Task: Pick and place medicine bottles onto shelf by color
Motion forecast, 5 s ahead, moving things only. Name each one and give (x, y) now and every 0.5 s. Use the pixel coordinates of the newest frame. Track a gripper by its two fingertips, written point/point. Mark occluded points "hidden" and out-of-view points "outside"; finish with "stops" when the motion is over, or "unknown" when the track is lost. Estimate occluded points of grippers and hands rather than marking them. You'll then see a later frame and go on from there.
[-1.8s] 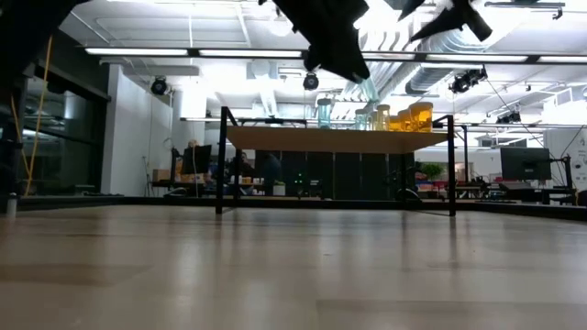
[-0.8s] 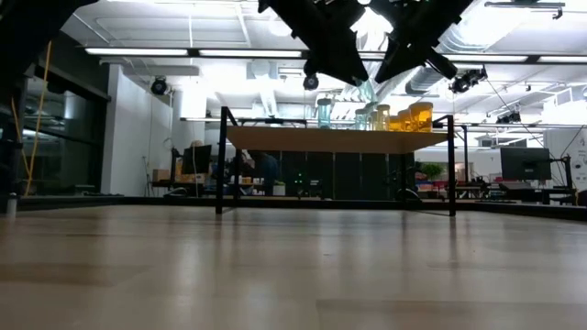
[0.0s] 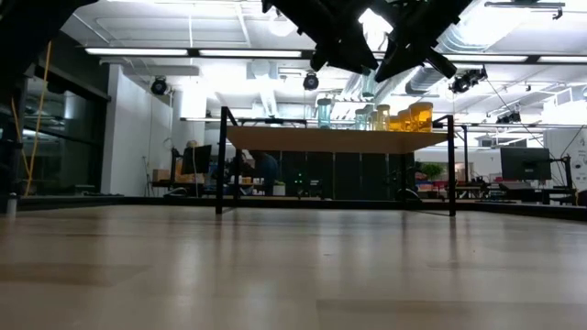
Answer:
translucent green medicine bottle: (370, 83) (367, 98) (365, 111) (365, 117) stops
translucent blue medicine bottle: (324, 115) (324, 115) (324, 115) (324, 115) (324, 115) (324, 115) (324, 115) (325, 115) (328, 115) (334, 116) (339, 116)
robot's left gripper: (370, 72)/(376, 67) (363, 83)/(370, 78) (363, 106)/(371, 102) (364, 110)/(373, 107) (362, 110)/(376, 105) (350, 79)/(364, 72) (315, 65)/(316, 64) (317, 112)/(317, 112) (321, 130)/(321, 130) (330, 121)/(330, 121) (321, 113)/(321, 113)
robot's right gripper: (376, 81)/(376, 81) (399, 74)/(399, 74) (405, 63)/(405, 63) stops

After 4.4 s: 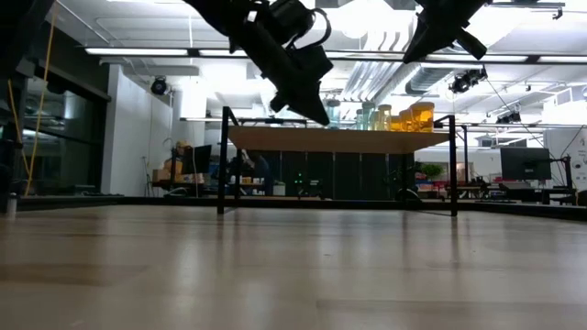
robot's left gripper: (328, 124)/(328, 124) (328, 118)/(328, 118) (292, 17)/(292, 17) outside outside outside outside (153, 53)/(153, 53) (154, 75)/(154, 75) stops
robot's right gripper: (404, 63)/(404, 63) (404, 62)/(404, 62) (389, 6)/(389, 6) outside outside outside outside outside outside (453, 13)/(453, 13) (454, 75)/(454, 75)

